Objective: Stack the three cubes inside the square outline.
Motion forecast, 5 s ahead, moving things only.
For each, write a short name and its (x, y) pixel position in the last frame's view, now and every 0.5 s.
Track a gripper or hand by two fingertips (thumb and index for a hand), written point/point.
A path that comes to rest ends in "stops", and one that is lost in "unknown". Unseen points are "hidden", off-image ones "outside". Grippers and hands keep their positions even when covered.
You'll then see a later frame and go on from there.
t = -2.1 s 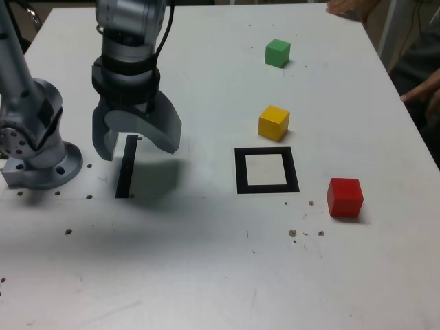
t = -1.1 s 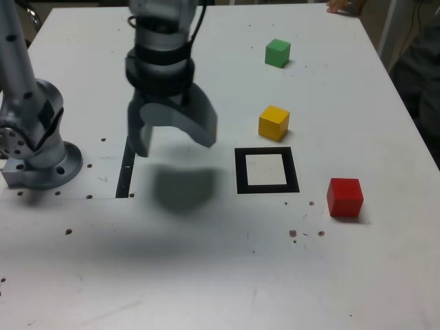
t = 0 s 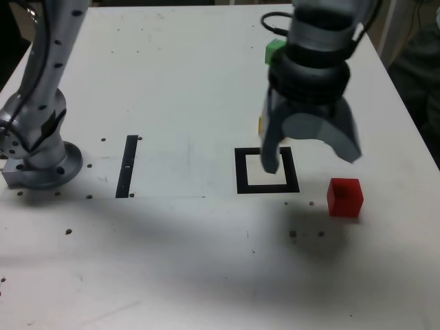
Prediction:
red cube: (345, 197) (345, 197) (345, 197) (345, 197) (338, 195) (310, 173) (276, 147) (270, 155) (265, 160) stops
hand on the left: outside outside (362, 14)/(329, 10) (362, 14)/(330, 11) (363, 15)/(329, 10) outside outside outside (375, 20)/(338, 12) (377, 24)/(334, 12) (378, 27)/(334, 12)
gripper: (342, 171)/(272, 160) (376, 198)/(307, 186) (377, 225)/(318, 213) (339, 218)/(322, 215) (337, 218)/(321, 215) (315, 191)/(298, 187) (278, 167)/(262, 164) (269, 177)/(254, 175) (303, 184)/(247, 175) (300, 179)/(242, 170) (287, 130)/(231, 118)

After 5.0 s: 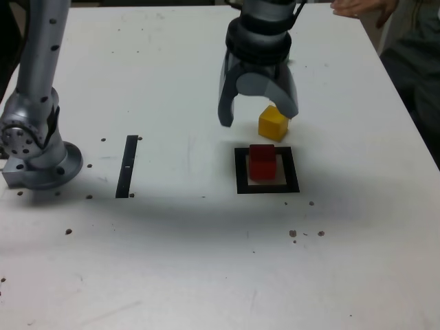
yellow cube: (274, 123) (274, 123) (272, 123) (269, 124) (268, 122) (266, 116) (262, 113) (260, 120) (259, 131) (259, 141) (260, 143)
gripper: (287, 130)/(231, 118) (302, 127)/(251, 110) (289, 134)/(256, 120) (271, 127)/(258, 122) (272, 128)/(259, 123) (273, 127)/(260, 122) (268, 113)/(253, 109) (272, 133)/(257, 130) (267, 140)/(252, 136) (304, 151)/(243, 136) (306, 150)/(245, 135)

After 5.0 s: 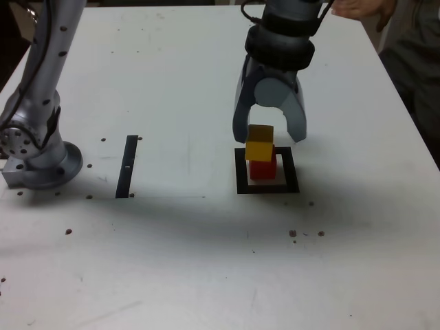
hand on the left: (379, 31)/(333, 12) (379, 31)/(333, 12) (374, 26)/(331, 12) (362, 20)/(329, 12) stops
gripper: (306, 150)/(245, 135) (305, 140)/(244, 125) (300, 89)/(241, 77) (293, 59)/(240, 48) (299, 47)/(251, 35) (301, 62)/(259, 44) (298, 65)/(268, 52) (284, 62)/(274, 57) (285, 64)/(275, 60) (293, 58)/(282, 53) (283, 61)/(269, 57)

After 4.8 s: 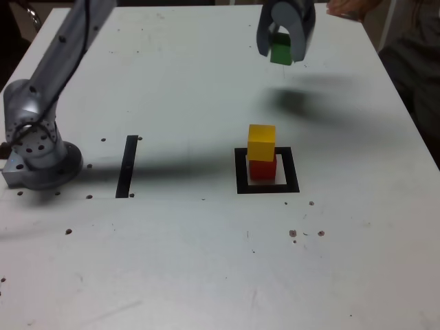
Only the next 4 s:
green cube: (281, 49) (274, 71) (266, 93) (264, 106) (266, 111) (267, 117) (267, 122) stops
gripper: (290, 59)/(277, 55) (271, 73)/(257, 70) (264, 100)/(248, 97) (272, 119)/(255, 116) (272, 125)/(255, 122) (316, 131)/(250, 119) (311, 133)/(246, 120) (263, 112)/(197, 99) (181, 136)/(120, 120)

